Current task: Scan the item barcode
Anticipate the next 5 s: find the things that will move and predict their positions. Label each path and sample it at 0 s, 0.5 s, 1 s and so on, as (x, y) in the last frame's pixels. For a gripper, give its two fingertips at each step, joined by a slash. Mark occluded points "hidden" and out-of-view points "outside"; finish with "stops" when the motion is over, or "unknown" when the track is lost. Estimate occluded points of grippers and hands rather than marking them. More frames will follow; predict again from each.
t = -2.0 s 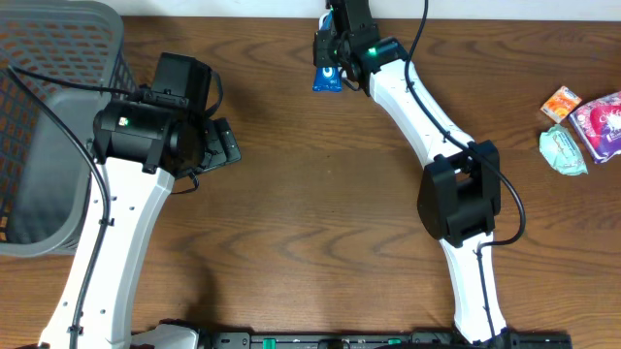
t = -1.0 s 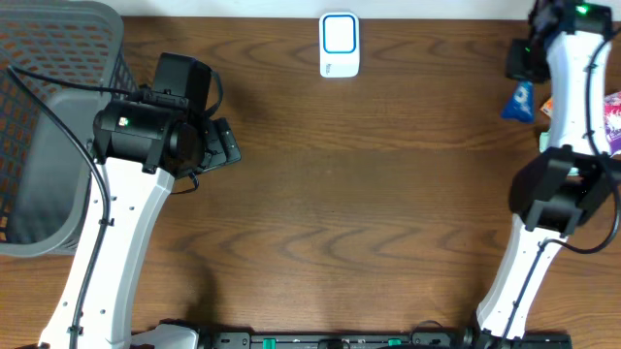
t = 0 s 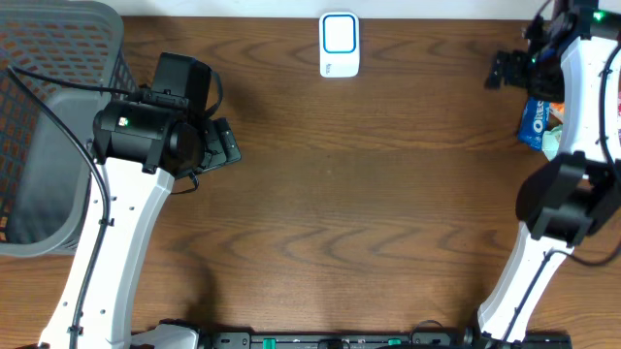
robot's right gripper: (488, 81)/(533, 93) (472, 72)/(528, 81) (448, 130)/(503, 132) (438, 219)/(490, 223) (438, 223)/(492, 223) (425, 213)/(474, 204) (413, 208)/(462, 186) (417, 205)/(469, 184) (427, 201)/(482, 187) (431, 204)/(483, 193) (431, 204)/(483, 193)

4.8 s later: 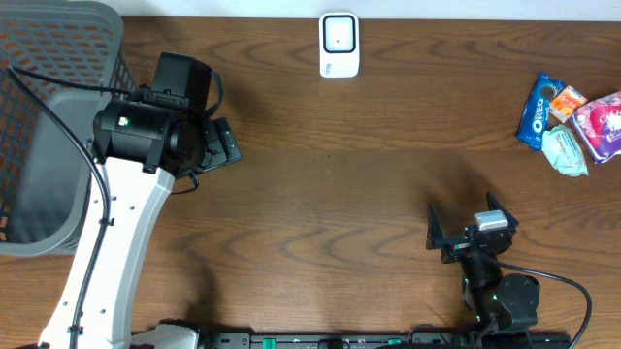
robot's left gripper: (168, 166)/(223, 149) (168, 166)/(223, 149) (169, 166)/(223, 149) (165, 180)/(220, 165) (172, 205)/(222, 198) (162, 210)/(210, 202) (158, 199)/(208, 195) stops

